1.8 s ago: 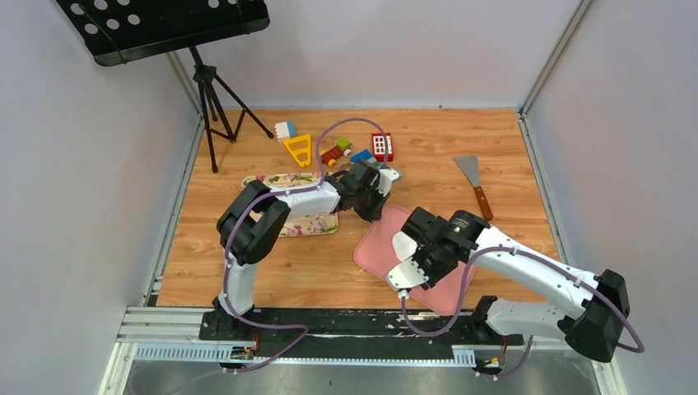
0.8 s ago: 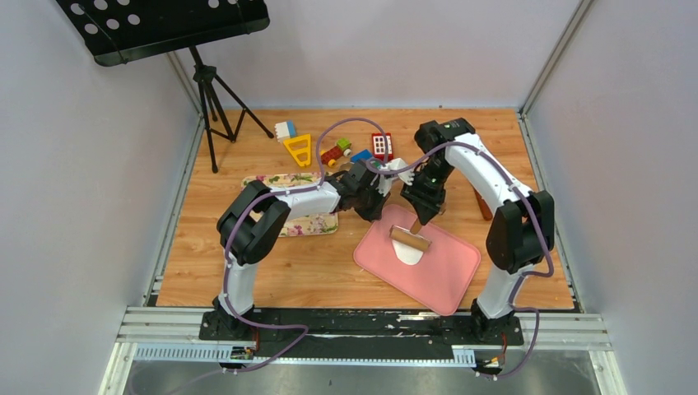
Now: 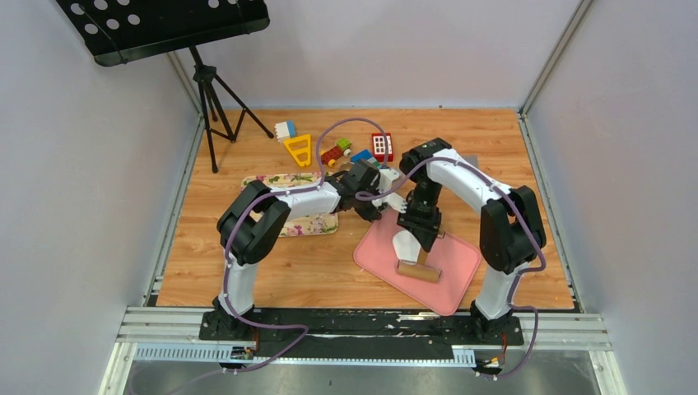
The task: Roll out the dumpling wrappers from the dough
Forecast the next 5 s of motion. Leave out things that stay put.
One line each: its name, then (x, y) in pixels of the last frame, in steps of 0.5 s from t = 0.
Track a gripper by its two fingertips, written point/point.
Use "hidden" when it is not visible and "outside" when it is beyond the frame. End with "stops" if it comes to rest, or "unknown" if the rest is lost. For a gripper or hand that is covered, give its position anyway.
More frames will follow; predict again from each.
wooden dough roller: (420, 267) (427, 247) (428, 259) (416, 246) (415, 243) (415, 242) (412, 245) (406, 253) (411, 248) stops
robot's right gripper: (428, 250)/(429, 244) (434, 232)/(434, 225) (437, 247)/(436, 240) (428, 240)/(427, 233) (420, 220)/(422, 215) (420, 229)/(424, 226) (427, 231)/(431, 228) (419, 244)/(423, 240) (423, 236)/(427, 231) (422, 238)/(426, 232) (420, 242)/(423, 235)

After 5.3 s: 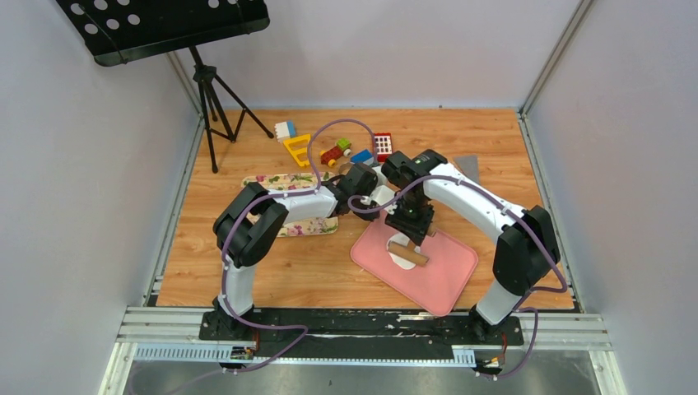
wooden dough roller: (410, 250) (408, 255) (400, 246) (403, 247) (410, 255) (408, 261) (407, 265) (406, 254) (417, 234) (414, 239) (411, 243)
robot's right gripper: (419, 244)/(422, 237) (417, 249)/(419, 241) (414, 250)/(416, 242) (418, 233)/(420, 226) (421, 246)/(424, 239) (418, 250)/(420, 243) (414, 255)/(416, 248) (409, 234)/(410, 226) (435, 231)/(432, 222) (428, 230)/(423, 222) (437, 250)/(431, 243)

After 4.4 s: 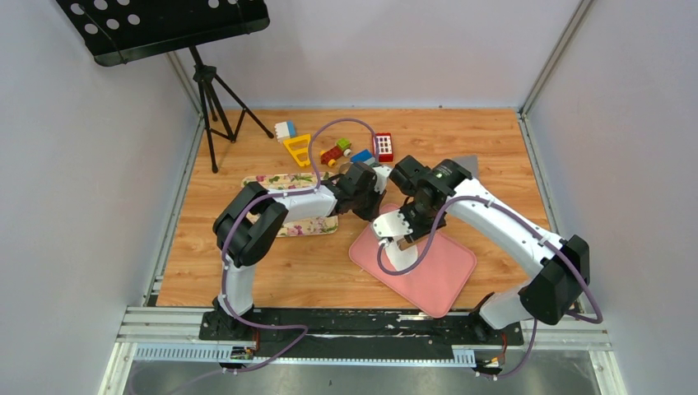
wooden dough roller: (414, 238) (411, 242) (408, 247) (406, 251) (408, 255) (413, 257) (422, 263) (410, 255) (414, 262) (418, 268) (410, 248)
robot's right gripper: (429, 228)/(424, 220) (436, 249)/(430, 242) (428, 235)/(422, 227) (420, 241)/(414, 234) (423, 245)/(417, 238) (426, 249)/(420, 242) (428, 246)/(423, 239) (415, 244)/(411, 237) (420, 252)/(415, 244) (430, 261)/(425, 253) (421, 232)/(418, 222)

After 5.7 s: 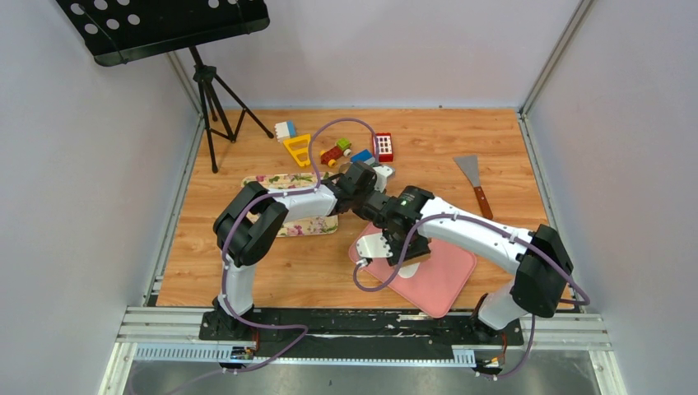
wooden dough roller: (411, 259) (413, 263) (417, 268) (414, 244) (412, 226) (421, 246) (426, 257) (425, 262) (422, 271) hidden hidden
robot's right gripper: (421, 253)/(418, 245) (424, 258)/(420, 250) (427, 265)/(423, 256) (432, 274)/(428, 266) (431, 222)/(432, 214) (433, 240)/(435, 234) (437, 243)/(439, 238) (438, 248)/(441, 243) (434, 257)/(435, 252) (429, 259)/(429, 254) (431, 229)/(432, 222)

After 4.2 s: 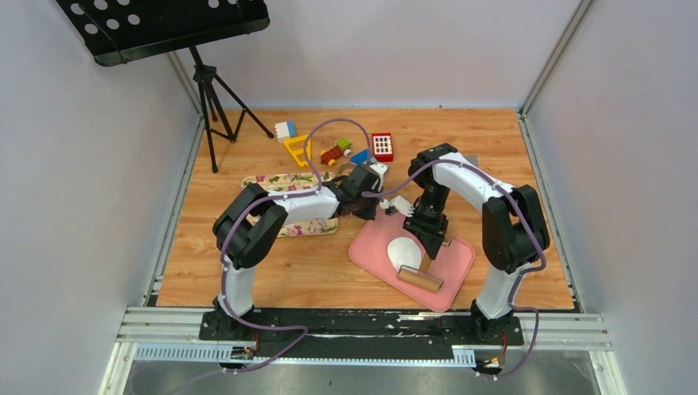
wooden dough roller: (421, 274) hidden hidden hidden (411, 218) (409, 235) (404, 244) (402, 247) stops
robot's right gripper: (433, 258)/(434, 253) (423, 251)/(424, 245) (446, 220)/(448, 212) (461, 191)/(467, 183) (426, 213)/(427, 204) (419, 232)/(415, 223) (413, 235)/(407, 227) (413, 240)/(407, 233) (407, 237)/(402, 229) stops

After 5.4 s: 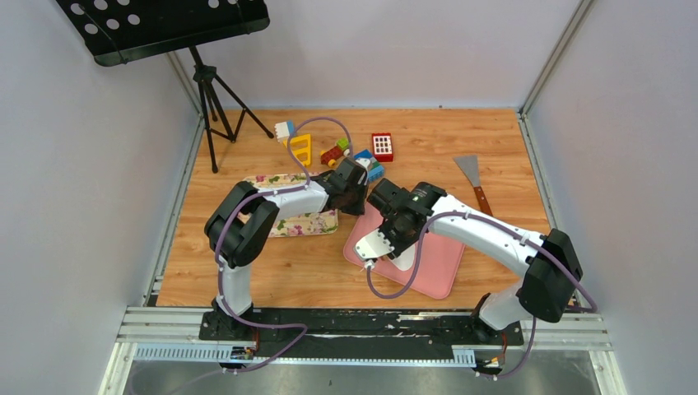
wooden dough roller: (398, 247) hidden hidden hidden (413, 265) (411, 241) (411, 246) (413, 254) (418, 253) hidden hidden
robot's right gripper: (406, 238)/(400, 231) (410, 243)/(404, 236) (414, 248)/(408, 241) (420, 253)/(414, 246) (429, 262)/(423, 254) (419, 231)/(415, 223) (422, 238)/(417, 230) (429, 249)/(424, 241) (435, 261)/(430, 253) (428, 211)/(426, 202) (456, 169)/(462, 162)

